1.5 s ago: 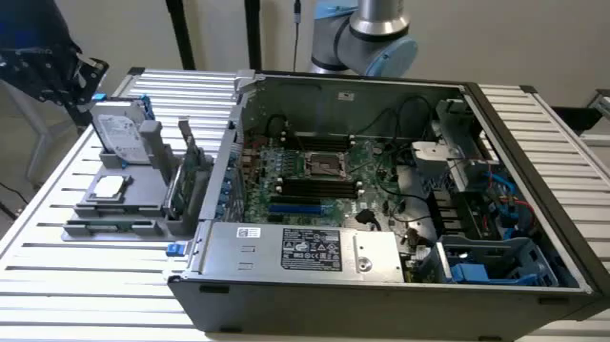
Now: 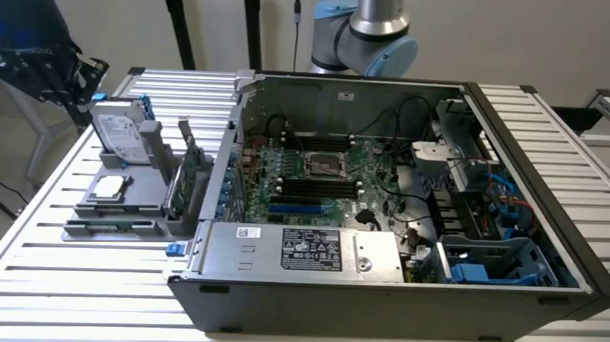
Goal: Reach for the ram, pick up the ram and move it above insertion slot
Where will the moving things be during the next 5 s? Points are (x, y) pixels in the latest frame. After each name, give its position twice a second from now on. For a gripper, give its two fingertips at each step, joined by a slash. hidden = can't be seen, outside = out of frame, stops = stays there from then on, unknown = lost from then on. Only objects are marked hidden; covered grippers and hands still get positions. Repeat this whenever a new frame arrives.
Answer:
gripper: (86, 123)/(86, 123) (90, 126)/(90, 126) (90, 133)/(89, 133) (83, 143)/(82, 143) stops

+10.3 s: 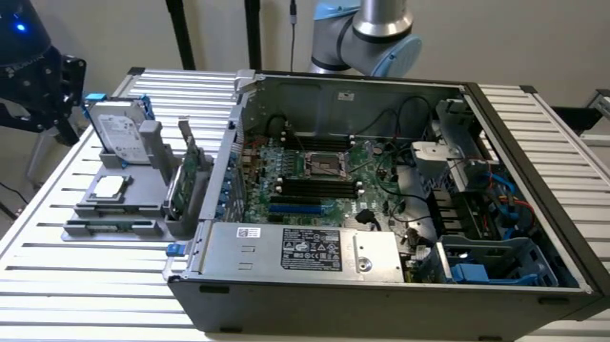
gripper: (70, 143)/(70, 143) (70, 143)/(70, 143) (69, 143)/(69, 144) (69, 144)/(69, 144) (70, 144)/(69, 144) (70, 144)/(70, 145) (70, 144)/(70, 145) (71, 144)/(70, 145) (74, 137)/(67, 152) (76, 133)/(64, 156) (78, 135)/(66, 158)

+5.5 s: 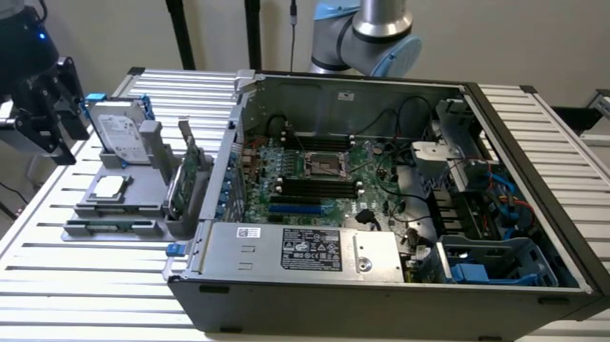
gripper: (81, 140)/(69, 163) (84, 144)/(72, 167) (87, 149)/(75, 172) (90, 155)/(79, 178) (95, 160)/(85, 183) (100, 166)/(89, 189) (101, 172)/(90, 196) (102, 178)/(92, 202) (104, 184)/(94, 208) (105, 189)/(96, 213) (108, 193)/(98, 217)

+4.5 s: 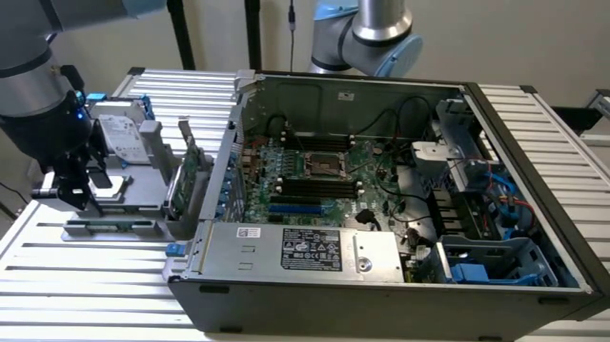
gripper: (105, 189)/(96, 213) (108, 193)/(98, 217) (110, 197)/(101, 221) (112, 200)/(104, 224) (115, 204)/(106, 228) (117, 207)/(109, 231) (119, 210)/(111, 234) (121, 214)/(113, 237) stops

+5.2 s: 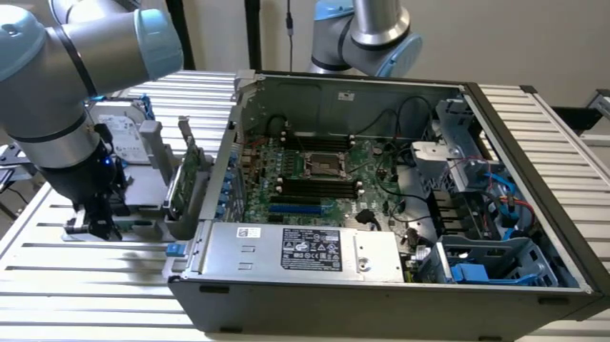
green RAM stick: (112, 227) (112, 227) (112, 227) (112, 227) (112, 227) (112, 227) (111, 227) (111, 227) (108, 221) (106, 214) (103, 206)
gripper: (124, 217)/(116, 240) (125, 218)/(117, 241) (125, 219)/(118, 242) (125, 221)/(119, 240) (124, 220)/(118, 239) (123, 220)/(117, 238) (122, 226)/(119, 233) (120, 228)/(120, 230) (116, 223)/(116, 225) (111, 215)/(110, 217) (107, 206)/(106, 208)

